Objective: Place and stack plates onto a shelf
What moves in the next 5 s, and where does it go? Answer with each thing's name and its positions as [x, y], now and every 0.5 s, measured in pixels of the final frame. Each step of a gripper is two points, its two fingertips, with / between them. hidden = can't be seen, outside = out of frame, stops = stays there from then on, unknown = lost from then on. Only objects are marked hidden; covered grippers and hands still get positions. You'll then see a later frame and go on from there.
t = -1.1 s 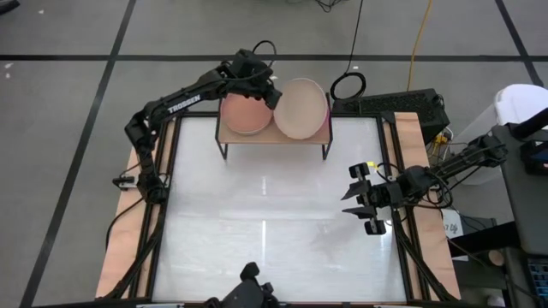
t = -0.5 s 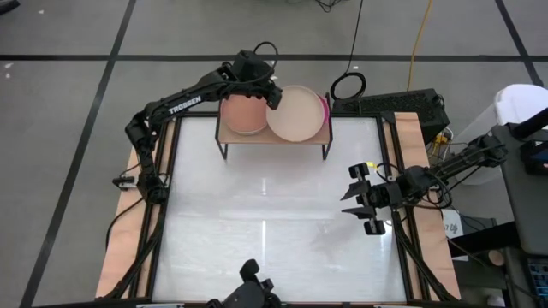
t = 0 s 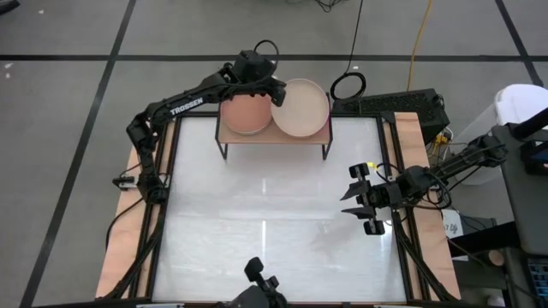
robot's left gripper: [283, 83]/[285, 84] [283, 86]/[284, 87] [283, 83]/[284, 85] [276, 83]/[280, 88] [234, 112]/[234, 112] [203, 144]/[203, 144] [202, 158]/[202, 158] [207, 167]/[207, 167] [216, 176]/[216, 176] [219, 179]/[219, 179] [219, 180]/[219, 180]
robot's right gripper: [342, 209]/[340, 201] [342, 209]/[340, 201] [342, 209]/[340, 201] [338, 211]/[336, 203] [328, 187]/[328, 180] [349, 167]/[349, 164] [350, 174]/[350, 174] [343, 180]/[343, 180] [339, 182]/[339, 182] [337, 187]/[337, 187] [337, 187]/[337, 187]

